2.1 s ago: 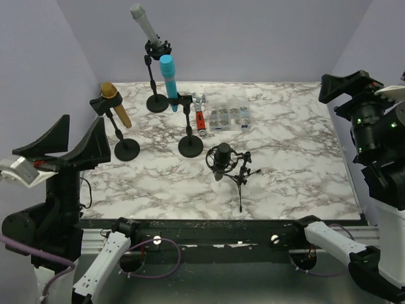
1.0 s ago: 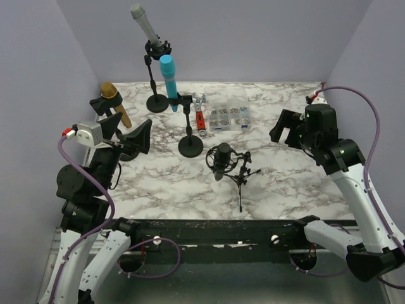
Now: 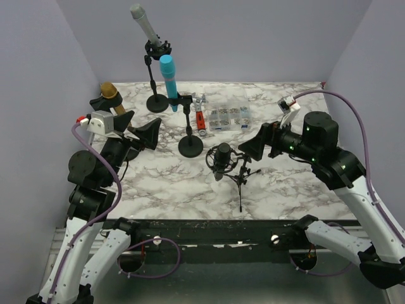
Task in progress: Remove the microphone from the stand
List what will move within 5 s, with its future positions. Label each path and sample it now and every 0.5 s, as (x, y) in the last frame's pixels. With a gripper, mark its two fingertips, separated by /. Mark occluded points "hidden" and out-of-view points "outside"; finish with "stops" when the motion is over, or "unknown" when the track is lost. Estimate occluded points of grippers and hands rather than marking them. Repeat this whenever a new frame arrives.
black microphone: (221, 161) (221, 161) (221, 161) (221, 161) (222, 158) (226, 143) (250, 126) (283, 109) hidden (278, 103) (274, 108)
robot's left gripper: (137, 111)/(161, 118) (140, 110)/(164, 117) (142, 111)/(166, 117) (143, 111)/(166, 117) (145, 111)/(168, 118) (145, 111)/(168, 118) (147, 112)/(169, 118) (147, 112)/(169, 119) (148, 113)/(169, 120) (150, 114)/(172, 121) (153, 115)/(174, 123)
robot's right gripper: (239, 146)/(255, 138) (212, 163)/(232, 150) (215, 157)/(235, 147) (216, 155)/(230, 148) (217, 152)/(229, 145) (221, 136)/(235, 130) (244, 120)/(259, 114) (281, 101)/(299, 101) (288, 91)/(305, 93) (277, 90)/(291, 91) (271, 96)/(283, 97)

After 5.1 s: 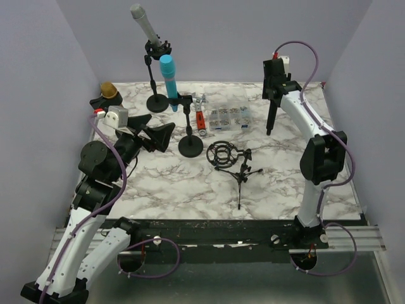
black microphone: (273, 109) (265, 108) (261, 108) (259, 106) stops
robot's left gripper: (153, 115)/(174, 122) (153, 115)/(175, 121) (156, 115)/(177, 120) (157, 116)/(178, 119) (158, 116)/(178, 119) (159, 116)/(179, 120) (176, 121)/(192, 128) (196, 130)/(208, 137) (206, 136)/(215, 143) (208, 138)/(217, 146) (209, 139)/(217, 146)
robot's right gripper: (271, 94)/(282, 95) (265, 91)/(275, 92) (258, 91)/(268, 91) (254, 93)/(263, 93) (251, 92)/(265, 91) (257, 81)/(274, 83) (258, 127)/(274, 133) (250, 162)/(261, 166) (244, 172)/(246, 173) (248, 172)/(249, 174) (248, 169)/(248, 170)

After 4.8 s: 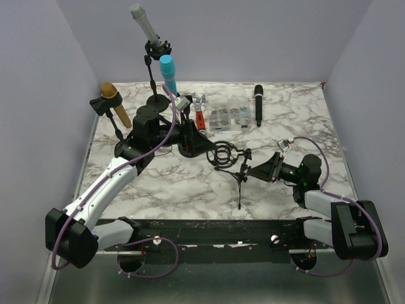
black tripod stand with shock mount: (233, 165) (233, 164) (225, 161) (212, 156) (206, 151) (201, 146) (201, 146) (201, 146) (201, 146) (201, 146) (203, 156)
blue microphone: (170, 81) (170, 81) (170, 81) (170, 81) (166, 79) (162, 76) stops
black round-base stand with clip: (189, 130) (189, 130) (189, 130) (189, 130) (186, 126) (184, 122) stops
robot's left gripper: (209, 139)/(217, 146) (209, 138)/(218, 146) (207, 138)/(216, 146) (198, 131)/(210, 139) (177, 121)/(194, 129) (173, 119)/(190, 127) (172, 119)/(189, 127) (172, 119)/(189, 127) stops
robot's right gripper: (248, 171)/(248, 172) (248, 168)/(248, 169) (239, 165)/(239, 165) (226, 161)/(228, 160) (219, 157)/(222, 156) (211, 155)/(214, 154) (226, 171)/(227, 171) (217, 172)/(239, 163) (212, 145)/(233, 141) (198, 130)/(214, 128) (208, 148)/(221, 147)

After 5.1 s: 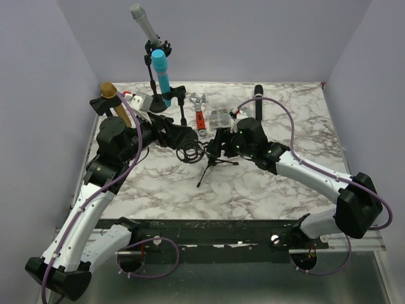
robot's left gripper: (175, 120)/(192, 127) (176, 120)/(192, 128) (162, 118)/(181, 125) (137, 117)/(161, 117) (140, 118)/(163, 118) (143, 115)/(166, 116) (151, 76)/(174, 79) (156, 65)/(177, 68) (160, 67)/(170, 69) stops
robot's right gripper: (208, 148)/(222, 146) (217, 150)/(235, 146) (210, 132)/(228, 127) (191, 117)/(209, 113) (186, 109)/(205, 103) (177, 95)/(196, 85) (179, 103)/(196, 93) (182, 106)/(199, 94) (177, 99)/(192, 85) (173, 98)/(184, 84) (175, 98)/(180, 93)

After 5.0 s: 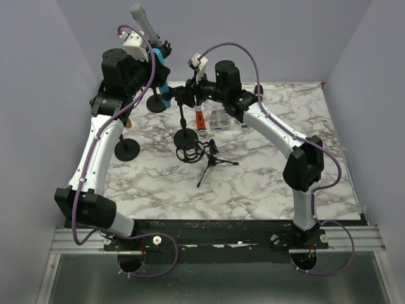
blue microphone: (161, 77) (140, 76) (132, 82) (159, 96) (185, 107) (192, 109) (212, 110) (270, 105) (272, 102) (272, 101) (268, 103)
robot's left gripper: (159, 67)/(169, 69) (150, 70)/(160, 70) (118, 68)/(131, 68) (157, 86)/(166, 88) (184, 96)/(188, 96) (189, 96)/(191, 96) (187, 99)/(193, 99) stops
robot's right gripper: (175, 98)/(179, 93) (178, 97)/(181, 92) (174, 102)/(183, 89) (186, 115)/(198, 101) (189, 126)/(194, 117) (190, 116)/(191, 114) (205, 113)/(208, 111) (270, 106)/(277, 107) (270, 105)/(276, 105) (268, 103)/(274, 103) (267, 107)/(273, 106)

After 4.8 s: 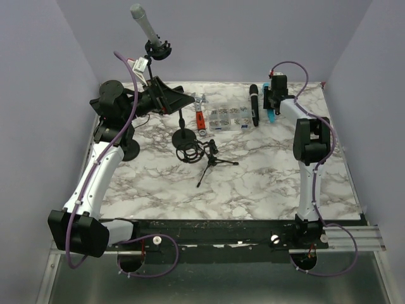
robot's left gripper: (185, 97)/(193, 97) (185, 97)/(193, 97) (183, 98)/(192, 99) (176, 96)/(189, 99) (172, 95)/(186, 99) stops
robot's right gripper: (267, 105)/(273, 105) (264, 107)/(272, 107) (262, 103)/(276, 105) (239, 95)/(253, 103) (190, 94)/(196, 103) (178, 86)/(186, 95) (175, 95)/(183, 100) (178, 100)/(185, 106) (178, 102)/(185, 108) (178, 109)/(186, 115) (176, 107)/(188, 113)

